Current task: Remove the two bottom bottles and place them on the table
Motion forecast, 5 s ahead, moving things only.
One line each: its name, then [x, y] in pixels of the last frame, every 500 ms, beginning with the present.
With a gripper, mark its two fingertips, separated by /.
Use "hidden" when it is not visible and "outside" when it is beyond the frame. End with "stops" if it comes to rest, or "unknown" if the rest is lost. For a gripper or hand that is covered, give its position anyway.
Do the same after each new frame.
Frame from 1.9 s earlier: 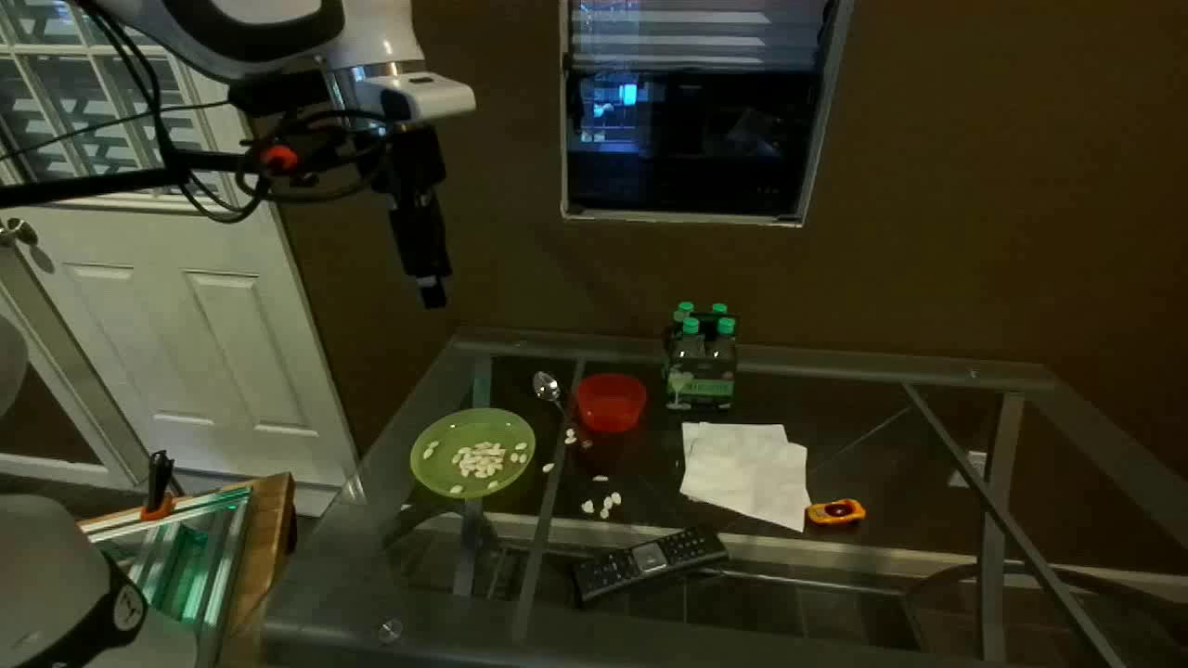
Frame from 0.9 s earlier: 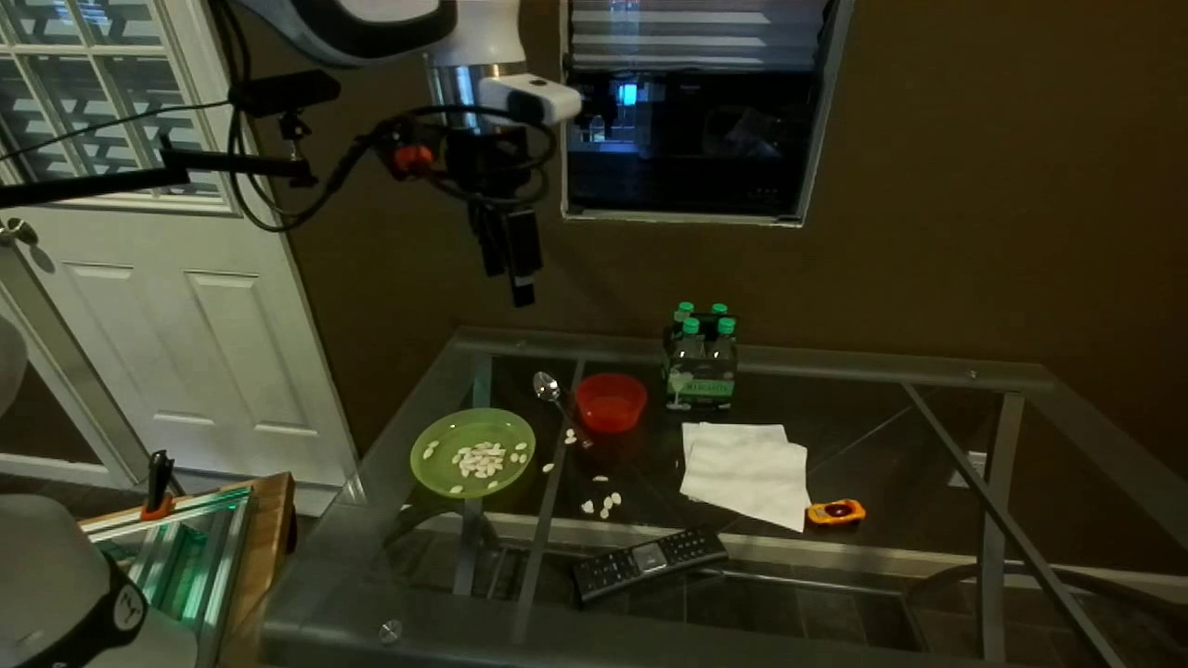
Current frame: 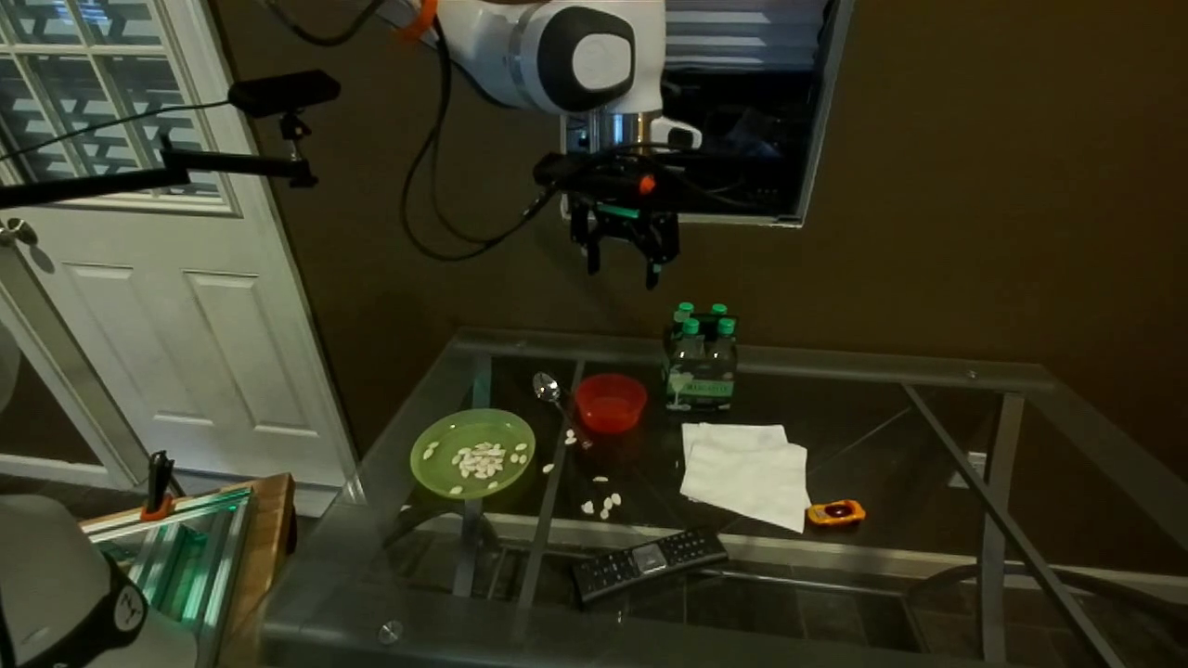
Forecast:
clear bottle with green cap: [687, 367] [687, 367] [687, 367] [687, 367] [687, 367] [687, 367] [686, 350] [686, 318] [685, 285] [677, 311] [666, 358]
gripper: [653, 286]/[599, 273] [669, 280]/[615, 267] [685, 290]/[632, 276] [695, 311]/[643, 296] [697, 326]/[655, 314] [705, 325]/[668, 316] [698, 333]/[679, 328] [695, 295]/[680, 292] [692, 233]/[677, 231] [681, 249]/[666, 246] [672, 315]/[658, 308]

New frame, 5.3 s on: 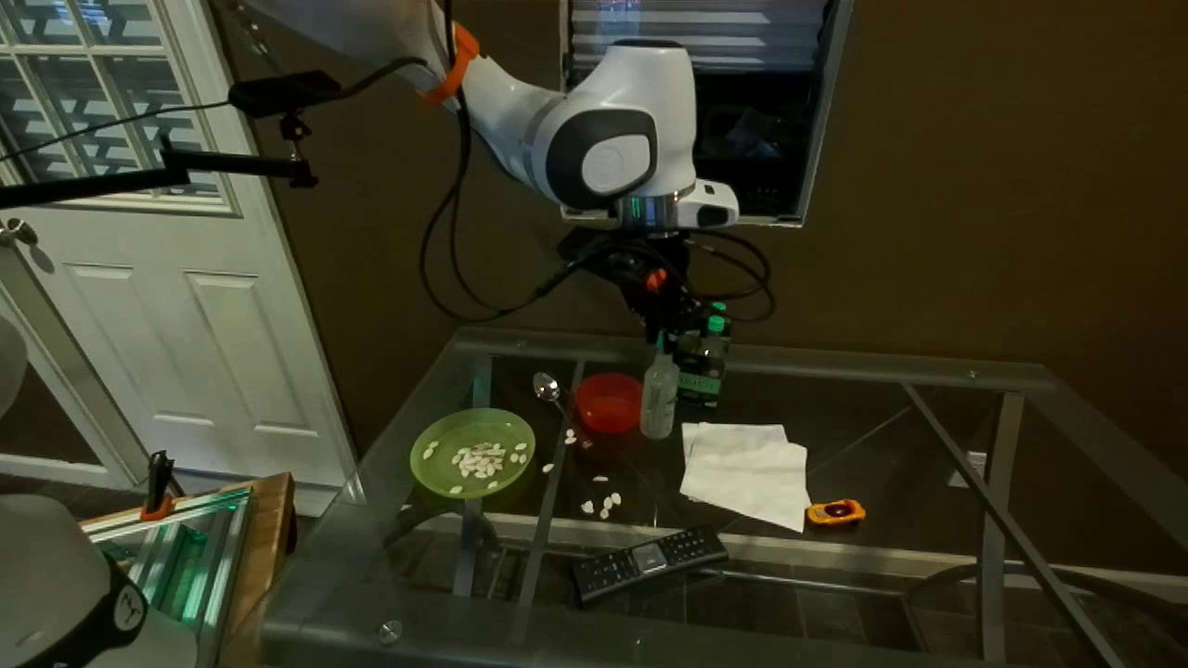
clear bottle with green cap: [659, 390] [653, 396] [647, 403] stops
clear bottle with green cap: [711, 364] [711, 364] [711, 364] [711, 364] [711, 364] [711, 364] [711, 364] [711, 364] [711, 364] [709, 360] [716, 312]
gripper: [671, 350]/[657, 342] [659, 374]/[644, 366] [673, 354]/[642, 344] [711, 299]/[656, 287] [729, 311]/[676, 298] [727, 325]/[692, 316] [718, 321]/[711, 319] [729, 321]/[703, 315] [727, 324]/[702, 318] [722, 327]/[707, 323] [728, 269]/[713, 266]

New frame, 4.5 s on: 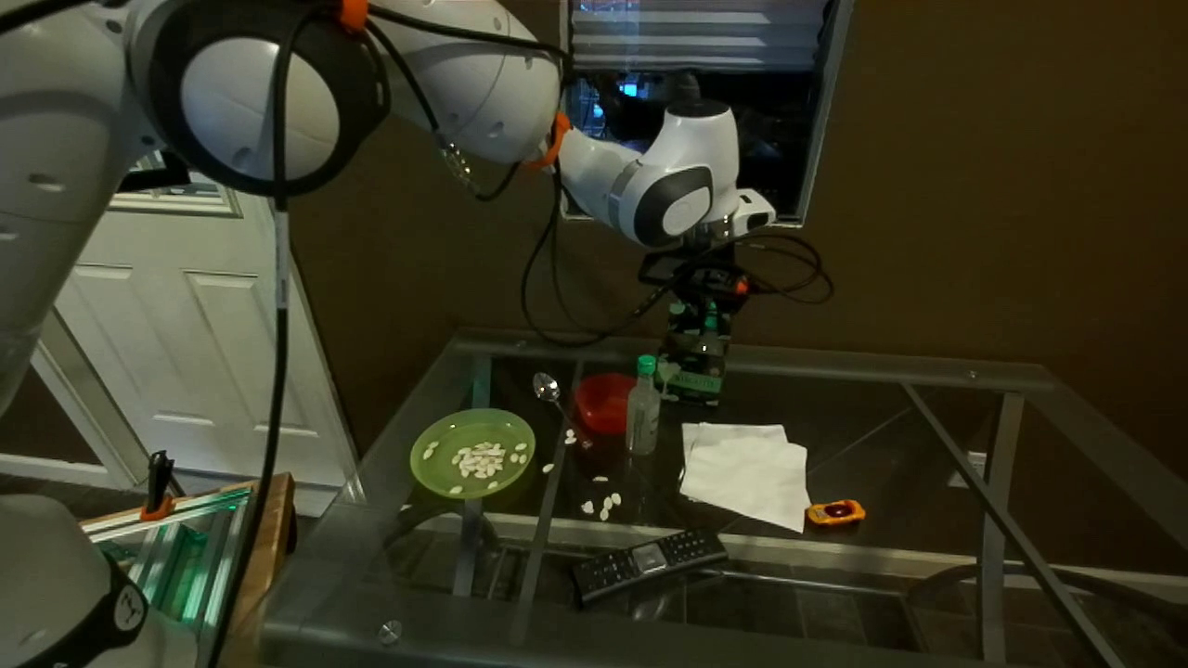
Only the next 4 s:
clear bottle with green cap: [709, 360] [717, 310] [726, 289] [701, 340] [677, 390] [658, 432] [659, 438] stops
gripper: [722, 325]/[706, 322] [729, 264]/[714, 261] [739, 245]/[723, 242] [727, 300]/[713, 293] [693, 359]/[681, 350] [673, 393]/[661, 383] [677, 400]/[663, 389] [669, 402]/[655, 392] [683, 393]/[646, 370]

